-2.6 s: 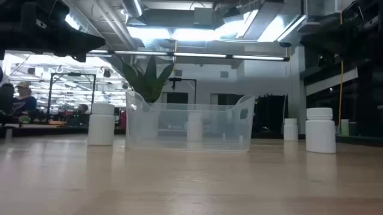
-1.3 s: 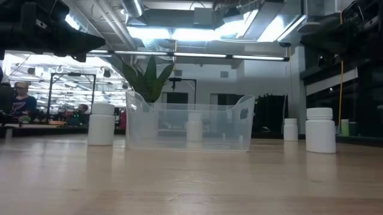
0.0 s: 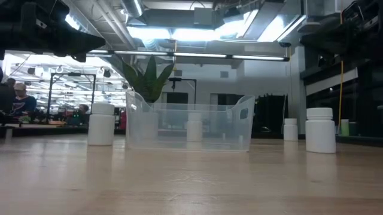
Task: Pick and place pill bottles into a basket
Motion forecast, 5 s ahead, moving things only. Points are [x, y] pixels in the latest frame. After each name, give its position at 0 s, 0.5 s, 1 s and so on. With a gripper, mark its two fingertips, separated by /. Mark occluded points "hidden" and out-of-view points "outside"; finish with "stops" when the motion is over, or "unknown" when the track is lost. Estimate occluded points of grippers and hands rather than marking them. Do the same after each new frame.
robot's left gripper: [105, 42]/[105, 42] [105, 42]/[105, 42] [105, 42]/[105, 42] [105, 42]/[105, 42] [105, 42]/[105, 42] [105, 42]/[105, 42] [107, 44]/[103, 41] [107, 45]/[103, 40] [108, 34]/[103, 30] [108, 36]/[103, 31] [109, 38]/[105, 33]
robot's right gripper: [302, 39]/[301, 40] [302, 39]/[301, 40] [302, 39]/[301, 40] [302, 39]/[301, 40] [302, 39]/[301, 40] [300, 40]/[300, 41] [296, 50]/[295, 51] [294, 42]/[293, 47] [286, 52]/[292, 56] [289, 59]/[297, 62] [288, 77]/[297, 78]

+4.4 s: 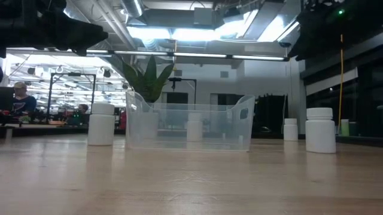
white pill bottle: [291, 130] [291, 130] [291, 130] [291, 130] [291, 130] [291, 130] [288, 130] [286, 130] [286, 130] [286, 130] [267, 104]
robot's right gripper: [289, 58]/[297, 61] [287, 72]/[296, 74] [289, 89]/[298, 89] [285, 104]/[293, 105] [287, 113]/[297, 113] [288, 118]/[298, 118] [283, 123]/[293, 123] [279, 123]/[288, 123] [280, 124]/[289, 123] [280, 123]/[287, 123] [262, 98]/[267, 99]

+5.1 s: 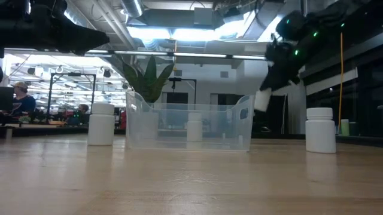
white pill bottle: [263, 99] [248, 71] [237, 59] [225, 64] [220, 87] [222, 101] [222, 107] [222, 112] [221, 118] stops
robot's right gripper: [260, 88]/[263, 91] [250, 56]/[247, 62] [241, 38]/[238, 45] [228, 54]/[226, 59] [221, 78]/[218, 80] [224, 94]/[219, 93] [222, 105]/[217, 102] [221, 105]/[216, 103] [220, 106]/[216, 104] [218, 109]/[215, 107] [219, 105]/[215, 103]

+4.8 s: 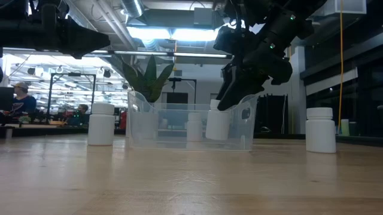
robot's left gripper: [110, 43]/[109, 39] [110, 43]/[109, 39] [110, 43]/[109, 39] [110, 43]/[109, 39] [110, 43]/[109, 39] [110, 43]/[109, 39] [109, 43]/[104, 39] [105, 51]/[99, 47] [107, 49]/[99, 46] [109, 43]/[100, 35] [118, 52]/[112, 45]
robot's right gripper: [219, 109]/[215, 107] [219, 103]/[215, 101] [221, 114]/[218, 112] [221, 115]/[218, 112] [223, 111]/[219, 108] [214, 87]/[210, 86] [227, 52]/[227, 53] [237, 58]/[237, 58] [233, 48]/[232, 49] [232, 50]/[232, 50] [230, 56]/[231, 56]

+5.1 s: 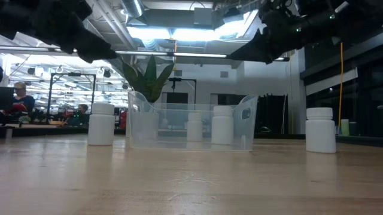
white pill bottle: [101, 124] [101, 124] [101, 124] [101, 124] [101, 125] [102, 125] [103, 114] [121, 74] [153, 79] [180, 98] [196, 107]
robot's left gripper: [118, 56]/[111, 48] [103, 65]/[91, 56] [103, 83]/[94, 79] [105, 105]/[99, 103] [113, 113]/[105, 112] [113, 112]/[105, 113] [112, 103]/[107, 102] [120, 71]/[117, 66] [158, 69]/[155, 68] [195, 80]/[192, 79] [201, 95]/[200, 96]
robot's right gripper: [230, 56]/[231, 57] [231, 57]/[231, 58] [231, 58]/[231, 58] [234, 66]/[234, 66] [234, 66]/[234, 66] [234, 66]/[234, 66] [234, 66]/[234, 66] [233, 66]/[234, 66] [236, 69]/[236, 70] stops

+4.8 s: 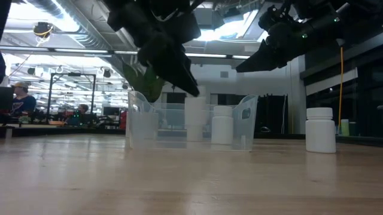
white pill bottle: [195, 105] [198, 110] [198, 116] [198, 121] [197, 124] stops
robot's left gripper: [200, 93]/[198, 94] [202, 97]/[200, 98] [202, 107]/[201, 109] [202, 107]/[200, 110] [202, 107]/[200, 110] [203, 103]/[201, 107] [204, 79]/[201, 80] [178, 49]/[173, 46] [162, 36]/[154, 27] [136, 9]/outside outside
robot's right gripper: [236, 70]/[236, 70] [236, 70]/[236, 71] [237, 71]/[237, 72] [237, 71]/[237, 72] [237, 71]/[237, 72] [237, 71]/[237, 72] [237, 73]/[237, 73] [237, 71]/[237, 71] [235, 63]/[235, 64] [234, 57]/[234, 58] [233, 57]/[233, 58]

